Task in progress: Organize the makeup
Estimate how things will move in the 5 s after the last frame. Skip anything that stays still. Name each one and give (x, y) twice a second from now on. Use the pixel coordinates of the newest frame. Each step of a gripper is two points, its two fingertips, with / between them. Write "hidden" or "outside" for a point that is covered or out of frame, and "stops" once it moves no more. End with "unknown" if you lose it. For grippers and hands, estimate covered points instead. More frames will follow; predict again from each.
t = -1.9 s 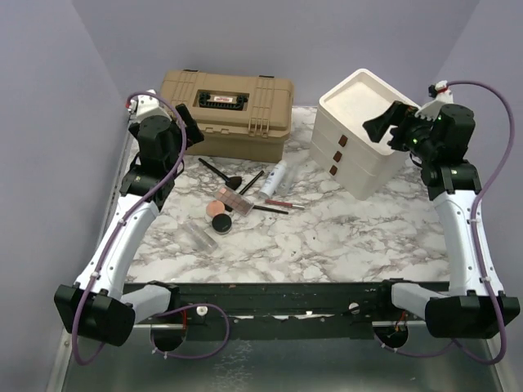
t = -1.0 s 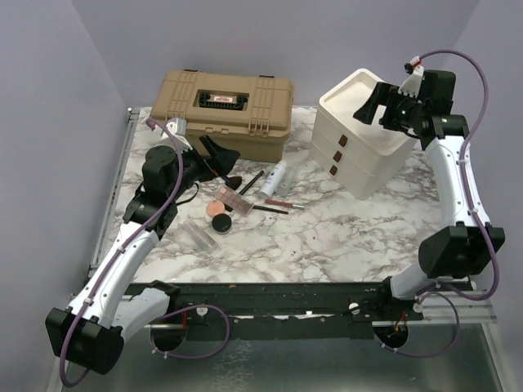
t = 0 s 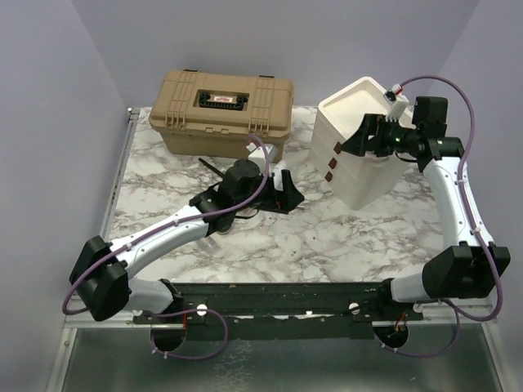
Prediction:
white drawer organizer: (366, 141) (367, 143) (368, 145) (368, 145) (369, 147) (370, 149) stops
white drawer with brown handle: (361, 138) (361, 140) (361, 141) (362, 142) (363, 144) (364, 145) (364, 146) (364, 147) stops
robot's left gripper: (280, 193)/(303, 198) (314, 170)/(336, 178) (316, 148)/(333, 158) (328, 154)/(344, 166) (307, 154)/(326, 167) (304, 151)/(323, 167) (302, 153)/(321, 170) (302, 157)/(321, 173) (304, 157)/(323, 173) (314, 159)/(332, 175) (340, 167)/(356, 184)
robot's right gripper: (340, 148)/(359, 147) (346, 155)/(365, 156) (353, 153)/(368, 156) (379, 150)/(396, 154) (361, 146)/(382, 150) (383, 158)/(411, 164) (391, 144)/(419, 153) (380, 148)/(411, 157) (396, 164)/(429, 176) (402, 165)/(433, 176) (375, 131)/(398, 136)

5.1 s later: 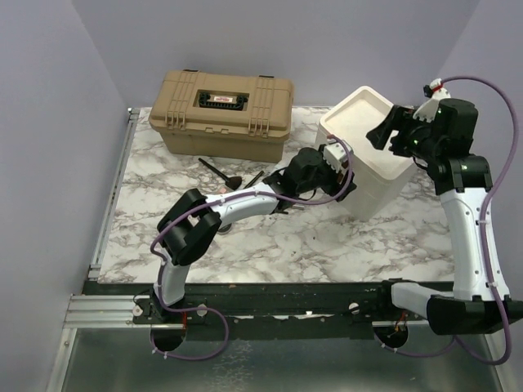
white drawer with brown handle: (366, 150) (367, 150) (368, 150) (368, 150) (365, 154) (358, 162) (353, 169) stops
robot's left gripper: (338, 167)/(355, 184) (341, 159)/(352, 171) (345, 160)/(347, 162) (350, 166)/(350, 166) (347, 174)/(347, 174) (337, 183)/(337, 183) (330, 188)/(330, 188) (327, 189)/(327, 189) (316, 182)/(330, 192) (249, 177)/(276, 183) (213, 195)/(240, 191)
robot's right gripper: (369, 134)/(392, 138) (356, 153)/(378, 156) (363, 151)/(386, 156) (369, 150)/(394, 156) (375, 149)/(400, 156) (366, 148)/(391, 155) (361, 149)/(385, 156) (358, 151)/(382, 157) (357, 152)/(382, 156) (361, 145)/(388, 147) (361, 145)/(386, 149)

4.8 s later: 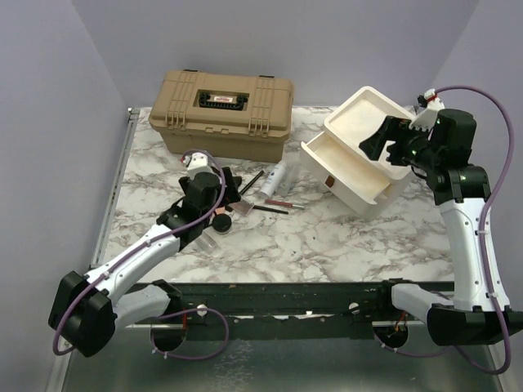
thin black makeup brush: (265, 209) (265, 209) (265, 209) (265, 209) (265, 209) (265, 209) (265, 209) (266, 210) (267, 212) (269, 213) (273, 199)
clear bottle with blue label: (287, 180) (287, 180) (287, 180) (293, 184) (302, 191) (309, 194) stops
eyeshadow palette: (234, 200) (234, 200) (234, 201) (229, 207) (225, 212) stops
round peach puff: (215, 209) (215, 209) (215, 209) (211, 212) (207, 216) (206, 216) (206, 216) (206, 216) (206, 216) (206, 216) hidden
robot's left gripper: (209, 190)/(236, 185) (230, 191)/(253, 192) (245, 184)/(266, 189) (245, 190)/(264, 195) (238, 201)/(258, 205) (241, 197)/(259, 203) (252, 199)/(266, 211) (254, 202)/(265, 215) (261, 209)/(263, 212) (267, 214)/(268, 216) (270, 203)/(271, 205)
robot's right gripper: (362, 144)/(388, 147) (358, 148)/(383, 153) (358, 150)/(382, 154) (357, 152)/(382, 156) stops

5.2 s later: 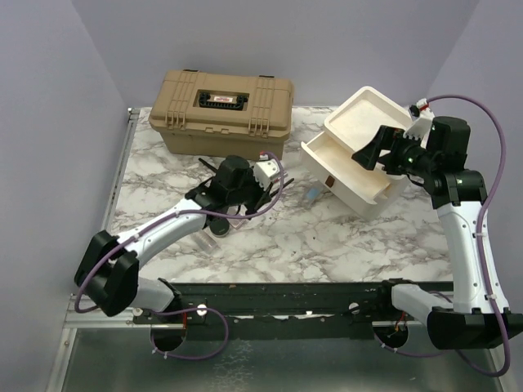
thin black makeup brush: (275, 193) (292, 187) (311, 185) (315, 186) (315, 188) (315, 185) (328, 168) (334, 161) (339, 159) (342, 161) (346, 173)
robot's left gripper: (270, 198)/(271, 199) (287, 187)/(288, 189) (303, 192)/(304, 194) (306, 195)/(307, 197) (307, 196)/(308, 198) (298, 183)/(309, 201) (261, 161)/(288, 178) (255, 163)/(283, 177) (255, 163)/(283, 177) (257, 166)/(285, 179) (258, 168)/(286, 181)
robot's right gripper: (354, 155)/(379, 158) (345, 160)/(357, 155) (338, 168)/(344, 166) (331, 174)/(335, 173) (324, 179)/(325, 179) (326, 176)/(326, 175) (347, 161)/(348, 161) (373, 150)/(374, 150) (363, 153)/(364, 153) (359, 156)/(363, 157) (355, 163)/(362, 164)

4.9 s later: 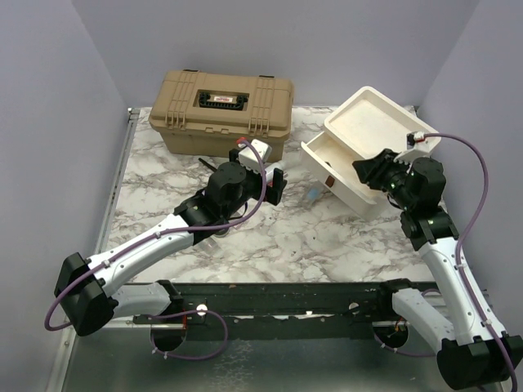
robot's left gripper: (258, 168)/(286, 181) (255, 168)/(283, 180) (221, 177)/(248, 177) (228, 189)/(249, 189) (233, 196)/(245, 196) (235, 198)/(242, 198) (236, 198)/(239, 198) (236, 198)/(239, 197) (241, 202)/(244, 202) (246, 203)/(249, 202) (246, 192)/(249, 192)
robot's right gripper: (355, 162)/(363, 163) (348, 161)/(359, 162) (348, 156)/(359, 156) (347, 155)/(357, 155) (347, 156)/(356, 155) (347, 156)/(355, 155) (346, 157)/(354, 157) stops

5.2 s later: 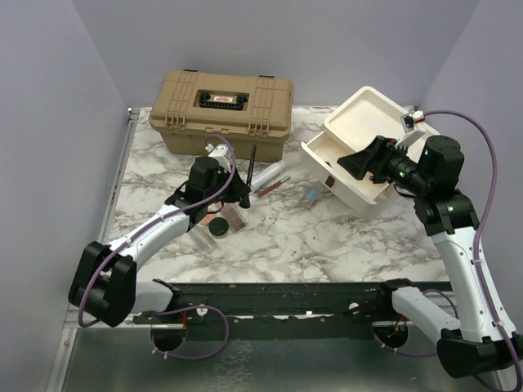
medium black makeup brush: (249, 176) (271, 181) (301, 188) (305, 194) (306, 194) (307, 193) (308, 186) (326, 173) (347, 158) (353, 155) (347, 160)
robot's left gripper: (247, 189)/(250, 189) (261, 192)/(264, 194) (285, 200)/(287, 203) (292, 203)/(294, 206) (292, 204)/(294, 207) (291, 201)/(294, 205) (275, 179)/(299, 203) (247, 164)/(279, 178) (228, 163)/(260, 166) stops
robot's right gripper: (340, 159)/(357, 159) (339, 157)/(355, 156) (328, 166)/(338, 166) (326, 175)/(332, 175) (327, 180)/(328, 180) (327, 180)/(328, 180) (332, 172)/(334, 172) (350, 160)/(352, 160) (375, 154)/(377, 155) (377, 158)/(379, 160) (368, 161)/(369, 162)

